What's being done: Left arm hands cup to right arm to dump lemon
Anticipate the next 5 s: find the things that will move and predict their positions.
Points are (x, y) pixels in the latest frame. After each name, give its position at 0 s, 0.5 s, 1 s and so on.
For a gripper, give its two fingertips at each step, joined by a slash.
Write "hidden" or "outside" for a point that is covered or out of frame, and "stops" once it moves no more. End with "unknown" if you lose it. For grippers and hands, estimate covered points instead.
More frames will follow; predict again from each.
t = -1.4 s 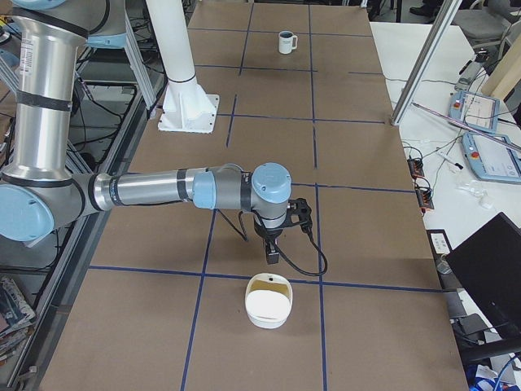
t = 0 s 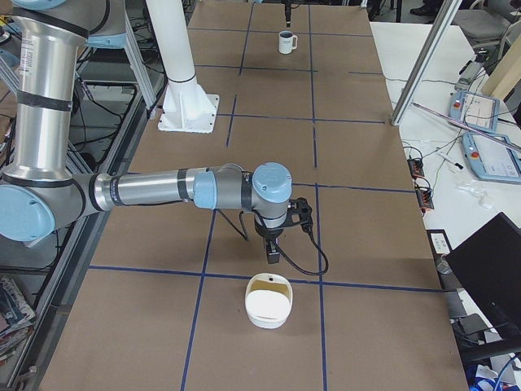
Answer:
white mug: (287, 42) (287, 42) (287, 42) (289, 40) (291, 38) (295, 37) (306, 37) (311, 43) (312, 54) (312, 65) (308, 72)
robot's left gripper: (288, 22)/(288, 29) (287, 30)/(287, 36) (286, 33)/(286, 38) (286, 34)/(286, 39) (286, 35)/(286, 35) (294, 30)/(294, 30) (305, 29)/(305, 29) (310, 35)/(310, 35) (308, 48)/(308, 48) (308, 58)/(308, 58) (303, 65)/(303, 66)
robot's right gripper: (266, 231)/(272, 258) (267, 230)/(272, 258) (267, 231)/(272, 259) (266, 231)/(272, 259) (267, 230)/(273, 258) (281, 219)/(290, 246) (301, 187)/(317, 208) (312, 154)/(331, 169) (310, 134)/(328, 144) (295, 98)/(310, 106) (284, 84)/(298, 92)

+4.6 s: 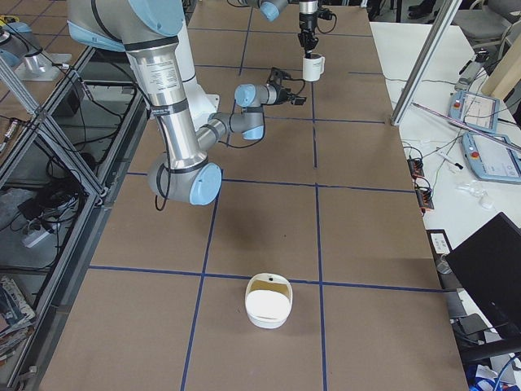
white mug: (313, 68) (306, 74) (301, 78) (297, 79) (294, 80) (293, 81) (294, 81) (295, 81) (311, 96) (316, 122) (321, 149)
robot's left gripper: (307, 60)/(308, 60) (301, 67)/(301, 67) (295, 71)/(296, 71) (292, 73)/(292, 73) (288, 75)/(288, 75) (285, 74)/(286, 74) (289, 56)/(296, 59) (298, 48)/(303, 53) (304, 40)/(304, 47) stops
robot's right gripper: (291, 92)/(305, 99) (284, 84)/(297, 92) (284, 84)/(297, 91) (284, 84)/(298, 91) (285, 84)/(298, 91) (285, 84)/(298, 90) (287, 84)/(299, 90) (293, 84)/(304, 94) (319, 99)/(328, 111) (337, 126)/(347, 140) (326, 149)/(335, 165)

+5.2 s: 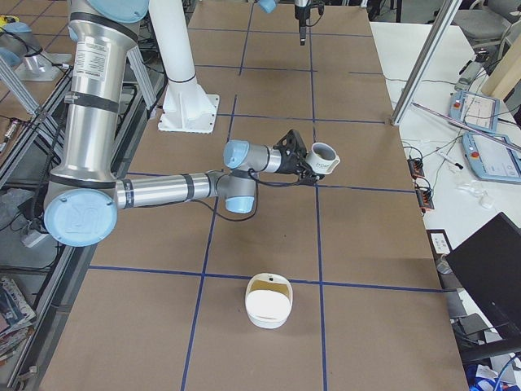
white mug: (323, 159) (290, 202) (264, 241) (266, 248) (273, 245) (272, 242) (270, 243) (267, 246) (263, 249) (266, 246) (269, 242)
yellow lemon: hidden (282, 209) (260, 242) (263, 247) (271, 244) hidden hidden hidden hidden hidden hidden
robot's right gripper: (315, 159)/(323, 176) (286, 195)/(292, 217) (261, 234)/(265, 260) (270, 229)/(270, 252) (276, 226)/(274, 246) (276, 225)/(273, 240) (273, 230)/(271, 237) (270, 238)/(267, 236) (269, 241)/(266, 235) stops

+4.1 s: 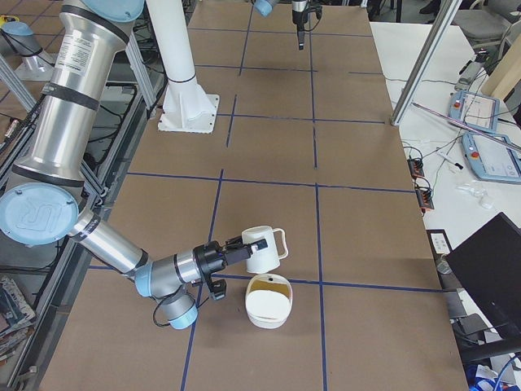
white mug: (263, 249) (266, 245) (270, 241) (276, 233) (290, 208) (305, 183) (320, 156) (326, 127) (325, 99) (318, 92) (311, 85)
robot's right gripper: (269, 242)/(266, 235) (268, 243)/(265, 236) (267, 242)/(265, 238) (283, 219)/(281, 225) (300, 185)/(299, 205) (306, 168)/(309, 194) (309, 156)/(319, 177) (326, 127)/(339, 140) (320, 101)/(331, 109) (312, 90)/(321, 97) (307, 87)/(315, 94)

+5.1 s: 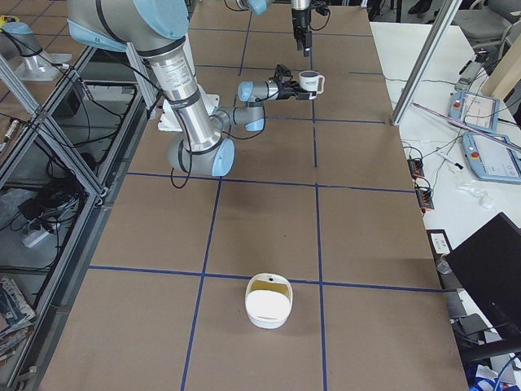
white mug: (310, 84) (308, 81) (307, 79) (306, 79) (306, 79) (314, 75) (323, 71) (327, 64) (314, 48) (301, 33) (296, 29)
robot's left gripper: (301, 53)/(307, 59) (304, 58)/(310, 64) (306, 62)/(311, 67) (303, 68)/(307, 72) (302, 71)/(304, 73) (303, 74)/(304, 74) (317, 68)/(317, 69) (332, 49)/(332, 50) (322, 33)/(322, 34) (302, 24)/(302, 25) (293, 23)/(293, 24)
robot's right gripper: (307, 87)/(315, 94) (305, 84)/(313, 91) (304, 81)/(312, 88) (304, 81)/(312, 88) (304, 80)/(312, 87) (302, 81)/(311, 89) (301, 81)/(310, 89) (302, 77)/(311, 85) (318, 70)/(328, 78) (334, 92)/(344, 102) (344, 119)/(356, 134)

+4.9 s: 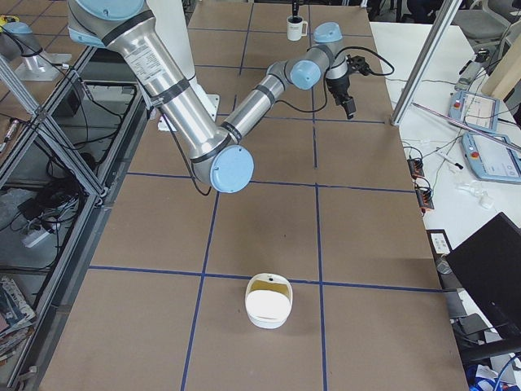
white mug: (296, 29) (296, 33) (296, 37) (294, 40) (292, 43) stops
robot's left gripper: (293, 23)/(293, 24) (293, 27)/(293, 28) (295, 34)/(295, 34) (292, 39)/(292, 40) (295, 24)/(293, 30) outside/(291, 3) outside/(285, 0) stops
robot's right gripper: (342, 114)/(354, 129) (336, 143)/(350, 161) (320, 167)/(335, 186) (309, 185)/(322, 206) (301, 196)/(313, 217) (294, 209)/(303, 233) (281, 223)/(287, 248) (272, 232)/(276, 258) (268, 236)/(272, 262) stops

